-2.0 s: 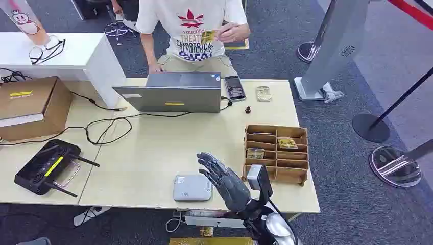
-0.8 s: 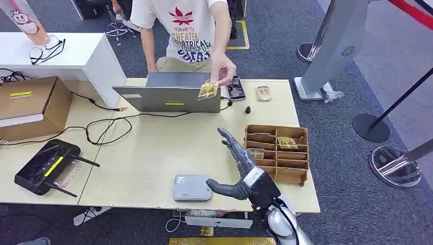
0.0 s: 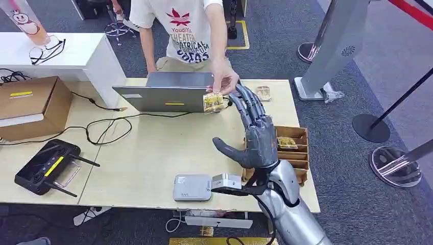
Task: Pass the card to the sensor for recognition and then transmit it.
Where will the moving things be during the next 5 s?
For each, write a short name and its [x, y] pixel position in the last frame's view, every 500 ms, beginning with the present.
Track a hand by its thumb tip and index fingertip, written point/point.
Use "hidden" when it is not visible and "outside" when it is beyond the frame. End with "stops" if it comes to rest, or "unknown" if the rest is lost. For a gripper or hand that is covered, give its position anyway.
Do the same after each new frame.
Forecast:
yellow printed card: [213, 103] [210, 108] [201, 117] [207, 115] [211, 126] [212, 127] [212, 130] [196, 153] [183, 154] [196, 130] [208, 105]
robot hand: [214, 139]/[230, 95] [202, 129]/[201, 91] [203, 130]/[198, 90] [207, 119]/[204, 112] [210, 119]/[206, 113] [213, 117]/[208, 113] [216, 114]/[207, 114] [204, 126]/[214, 83] [202, 133]/[214, 83] [202, 131]/[217, 79] [202, 128]/[220, 76]
human hand on the right: [216, 91]/[223, 93] [214, 96]/[222, 98] [204, 102]/[212, 105] [208, 102]/[218, 104] [214, 104]/[226, 106] [215, 108]/[229, 113] [219, 125]/[229, 134] [212, 122]/[224, 134] [202, 137]/[206, 141] [206, 118]/[211, 122] [209, 98]/[216, 103]

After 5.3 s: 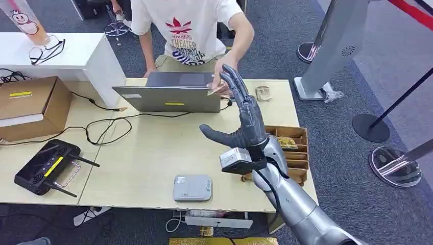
yellow printed card: [215, 90] [208, 100] [201, 109] [205, 104] [212, 107] [208, 117] [201, 129] [190, 149] [186, 173] [184, 188] [182, 194]
robot hand: [202, 127]/[221, 74] [202, 125]/[211, 78] [202, 123]/[201, 82] [205, 116]/[201, 97] [208, 113]/[205, 105] [206, 118]/[203, 110] [201, 124]/[199, 116] [191, 141]/[188, 132] [184, 166]/[182, 157] [182, 182]/[179, 172] [179, 187]/[178, 178]
human hand on the left: [158, 73]/[151, 79] [157, 73]/[151, 79] [157, 73]/[152, 79] [157, 73]/[152, 79] [157, 73]/[152, 79] [163, 50]/[158, 53] [170, 20]/[165, 20] [179, 4]/[174, 0] [182, 37]/[179, 39] [184, 62]/[182, 71] [186, 64]/[183, 76]
human hand on the right: [212, 87]/[219, 91] [206, 92]/[212, 96] [200, 96]/[206, 101] [206, 93]/[213, 97] [216, 97]/[224, 100] [216, 89]/[223, 92] [214, 76]/[220, 81] [215, 69]/[219, 75] stops

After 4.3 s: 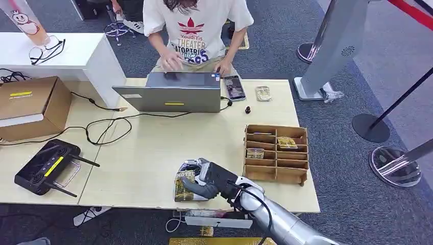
yellow printed card: [185, 186] [183, 192] [184, 190] [190, 176] [195, 170] [201, 174] [205, 180] [203, 187] [200, 183] [202, 162] [204, 141]
robot hand: [183, 179]/[180, 170] [180, 185]/[178, 176] [181, 183]/[180, 174] [188, 170]/[186, 162] [194, 164]/[192, 157] [200, 168]/[198, 161] [204, 174]/[202, 168] [202, 182]/[200, 174] [199, 176]/[196, 168] [202, 155]/[200, 147] [206, 134]/[204, 126]
human hand on the left: [183, 61]/[181, 69] [185, 63]/[183, 74] [186, 65]/[183, 78] [186, 66]/[183, 79] [186, 67]/[183, 79] [186, 66]/[185, 77] [186, 65]/[185, 77] [185, 64]/[185, 76] [183, 65]/[182, 76] [177, 67]/[175, 75] [172, 69]/[168, 75]

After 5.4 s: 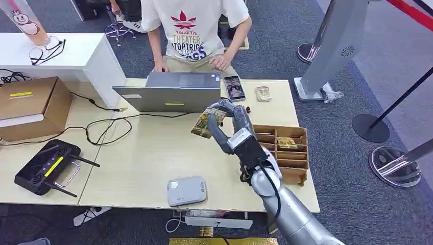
yellow printed card: [208, 122] [219, 106] [223, 103] [221, 99] [207, 96] [194, 108] [192, 100] [208, 46] [202, 54] [202, 66] [203, 66]
robot hand: [211, 116]/[210, 107] [222, 99]/[223, 89] [226, 96]/[226, 87] [223, 95]/[224, 84] [206, 94]/[206, 85] [191, 108]/[190, 98] [185, 117]/[186, 98] [182, 126]/[194, 85] [189, 118]/[218, 69] [207, 115]/[251, 69] [230, 125]/[272, 90]
human hand on the left: [168, 70]/[163, 75] [165, 70]/[160, 75] [164, 70]/[159, 75] [164, 70]/[159, 75] [164, 70]/[158, 75] [164, 70]/[158, 75] [165, 68]/[160, 74] [170, 61]/[167, 68] [183, 64]/[181, 73] [189, 66]/[187, 75] [189, 66]/[186, 75]
human hand on the right: [210, 62]/[213, 67] [210, 58]/[212, 64] [208, 70]/[210, 91] [210, 82]/[216, 92] [202, 91]/[200, 105] [191, 100]/[199, 114] [190, 96]/[196, 105] [205, 44]/[207, 51] [203, 51]/[204, 57] [201, 63]/[203, 68] [207, 66]/[211, 72]

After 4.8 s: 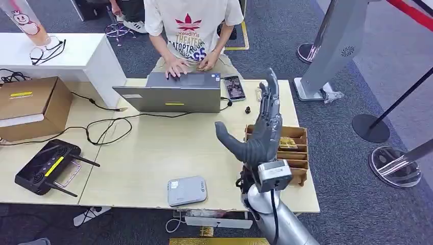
yellow printed card: [203, 66] hidden hidden hidden hidden hidden hidden [240, 73] hidden hidden hidden
robot hand: [218, 123]/[261, 84] [248, 127]/[288, 99] [260, 132]/[300, 112] [269, 139]/[308, 122] [274, 145]/[312, 128] [277, 151]/[318, 131] [278, 158]/[318, 131] [280, 166]/[319, 131] [282, 168]/[315, 134] [284, 170]/[311, 137] [286, 171]/[307, 139]
human hand on the left: [189, 65]/[186, 74] [189, 66]/[187, 77] [185, 60]/[182, 69] [176, 61]/[172, 68] [166, 68]/[162, 74] stops
human hand on the right: [200, 65]/[203, 70] [216, 68]/[222, 76] [218, 70]/[223, 76] [219, 72]/[225, 77] [219, 73]/[225, 78] [221, 72]/[226, 78] [230, 71]/[231, 79] [239, 69]/[237, 81] [235, 70]/[234, 80] [229, 71]/[229, 79] [222, 72]/[224, 77]

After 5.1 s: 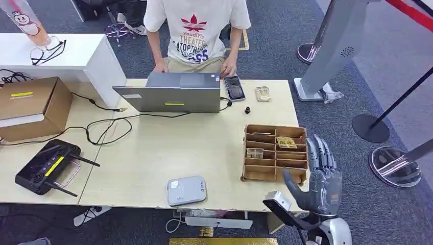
robot hand: [286, 171]/[308, 139] [286, 169]/[301, 144] [286, 169]/[296, 150] [286, 172]/[292, 157] [286, 174]/[292, 159] [286, 174]/[293, 158] [286, 175]/[290, 160] [286, 175]/[290, 160] [282, 170]/[284, 160] [278, 167]/[279, 161] [273, 168]/[277, 152]
human hand on the right: [222, 72]/[224, 77] [226, 75]/[229, 79] [232, 76]/[235, 81] stops

